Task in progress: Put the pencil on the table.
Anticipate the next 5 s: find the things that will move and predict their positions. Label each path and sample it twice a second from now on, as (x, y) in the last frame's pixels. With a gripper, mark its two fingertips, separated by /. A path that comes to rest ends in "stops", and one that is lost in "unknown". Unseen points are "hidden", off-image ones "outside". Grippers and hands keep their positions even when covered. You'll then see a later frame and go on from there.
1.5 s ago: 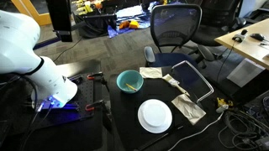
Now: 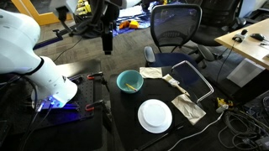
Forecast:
gripper: (109, 53)/(107, 36) (120, 63)/(123, 48) (124, 70)/(130, 57) (126, 76)/(133, 65) (125, 79)/(132, 68) (125, 79)/(132, 68) (126, 81)/(134, 72) (126, 85)/(134, 75) (128, 87)/(136, 78) (128, 88)/(134, 81) (130, 86)/(132, 84)

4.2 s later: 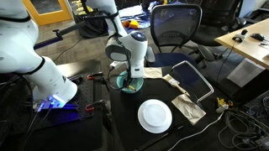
yellow pencil: (131, 87) (133, 87) (135, 86) (136, 82) (140, 75) (149, 71) (159, 69) (163, 75) (165, 84) (168, 89) (171, 88)
gripper: (128, 88)/(135, 79) (129, 87)/(133, 83) (131, 85)/(132, 85) (132, 83)/(133, 82) (135, 76)/(136, 76) (145, 68)/(146, 67) (155, 66)/(156, 65) (159, 77)/(159, 76) (159, 83)/(160, 82) (159, 87)/(162, 84) (158, 87)/(165, 79)

